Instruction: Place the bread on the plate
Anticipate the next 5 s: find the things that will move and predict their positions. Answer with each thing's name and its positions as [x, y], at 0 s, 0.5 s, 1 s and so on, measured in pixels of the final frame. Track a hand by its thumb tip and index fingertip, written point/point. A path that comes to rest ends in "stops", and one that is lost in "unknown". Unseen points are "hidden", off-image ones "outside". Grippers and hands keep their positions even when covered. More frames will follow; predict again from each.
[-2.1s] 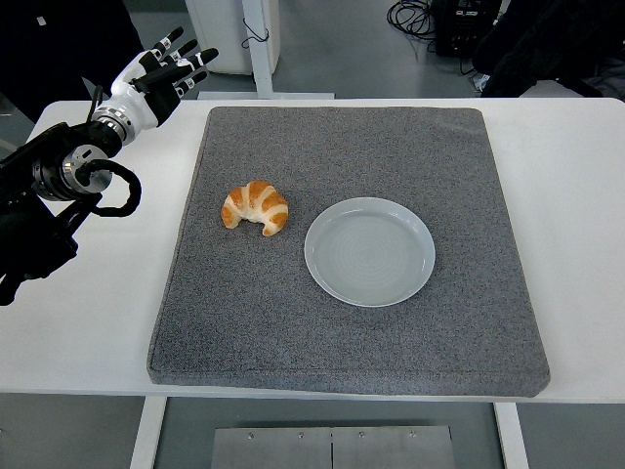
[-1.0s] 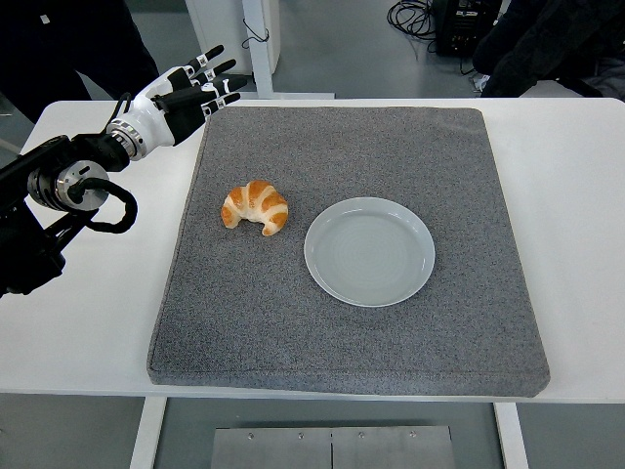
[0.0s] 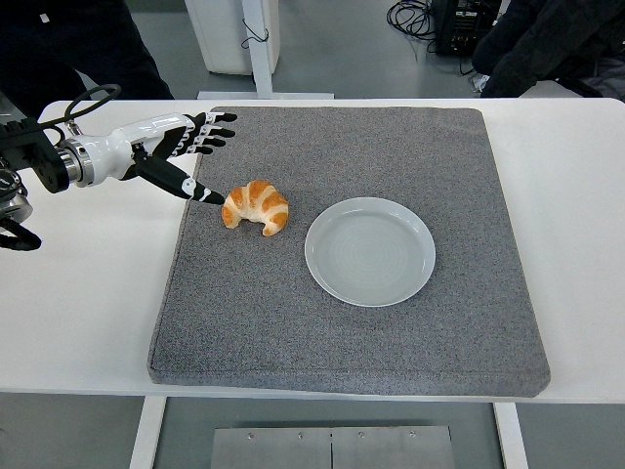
croissant: [255, 206] [255, 206] [255, 206] [255, 206] [255, 206] [255, 206] [258, 204] [261, 184] [258, 76] [263, 37] [388, 55]
white and black robot hand: [224, 200]/[236, 117] [201, 217]/[233, 132] [218, 225]/[252, 145] [241, 230]/[272, 154] [256, 229]/[286, 154] [257, 226]/[285, 152] [260, 224]/[285, 163] [263, 201]/[285, 166] [259, 96]/[282, 56] [263, 60]/[289, 17] [380, 76]/[417, 36]

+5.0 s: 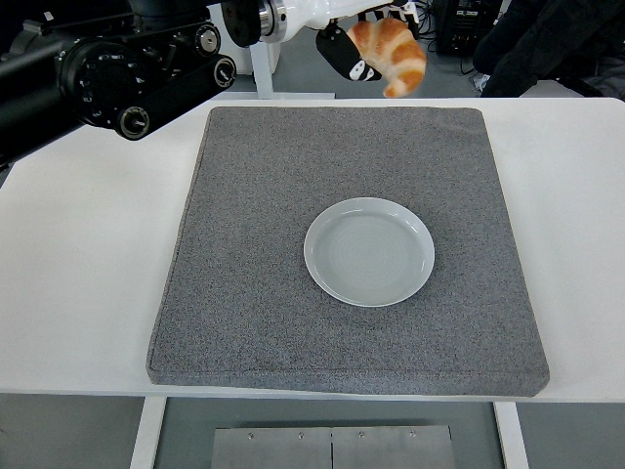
croissant: [388, 55] [438, 118] [428, 154] [413, 213] [384, 235] [370, 248] [358, 247] stops
white and black robot hand: [380, 76]/[417, 36] [426, 136]/[470, 106] [415, 171]/[459, 145] [400, 228]/[442, 209] [372, 246]/[412, 233] [357, 259]/[396, 248] [347, 263]/[429, 221] [373, 246]/[466, 205] [435, 198]/[538, 127] [404, 109]/[427, 5] [331, 48]/[296, 0]

